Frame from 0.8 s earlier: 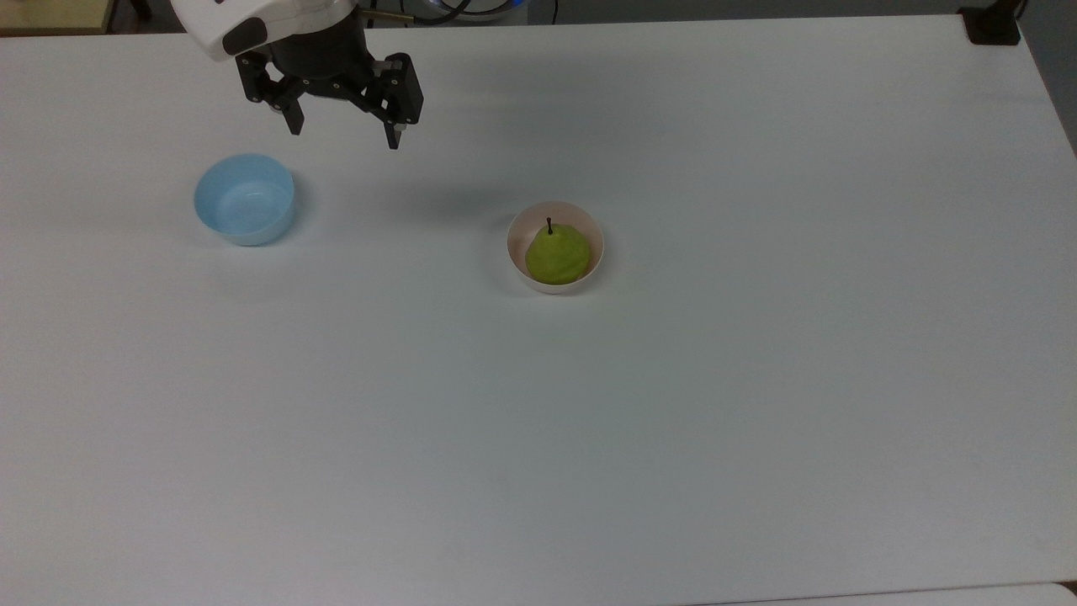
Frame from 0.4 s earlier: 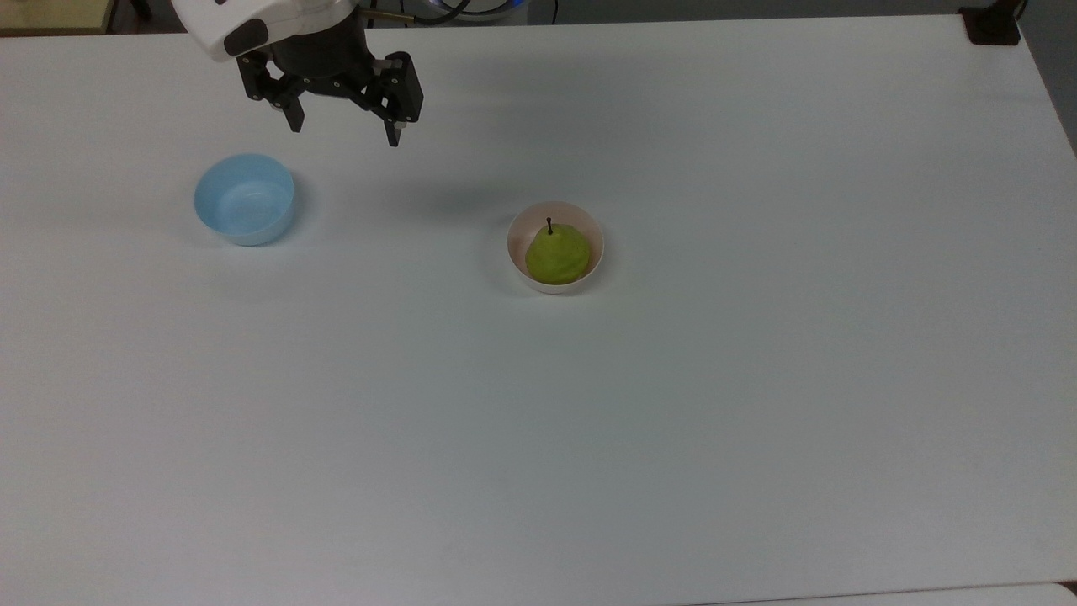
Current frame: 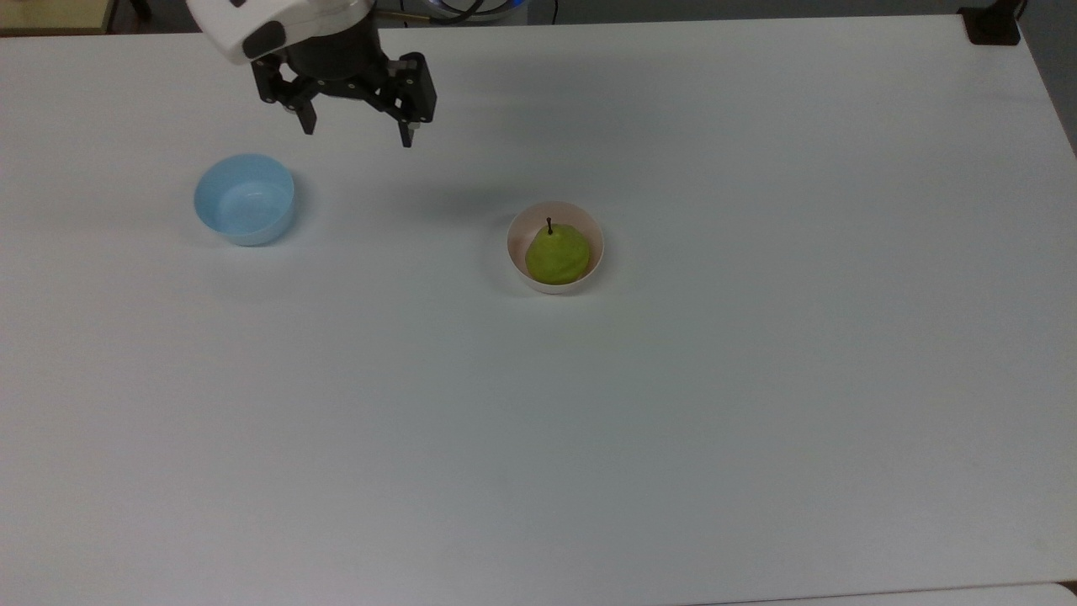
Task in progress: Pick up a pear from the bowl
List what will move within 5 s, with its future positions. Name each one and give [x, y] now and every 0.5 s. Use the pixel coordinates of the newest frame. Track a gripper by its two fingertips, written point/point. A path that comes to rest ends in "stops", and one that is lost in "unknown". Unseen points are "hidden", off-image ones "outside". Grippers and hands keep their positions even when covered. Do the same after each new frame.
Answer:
green pear: [559, 254] [559, 254] [559, 254] [559, 254] [560, 254] [560, 242] [479, 213] [417, 216] [413, 253] [416, 283] [414, 288]
gripper: [317, 130]/[404, 142] [440, 150]/[527, 149] [502, 187]/[581, 181] [525, 245]/[597, 236] [535, 261]/[589, 254] [536, 251]/[590, 245] [479, 194]/[541, 191] [366, 200]/[427, 203] [389, 262]/[445, 264] [379, 268]/[452, 271] [354, 168]/[439, 174]

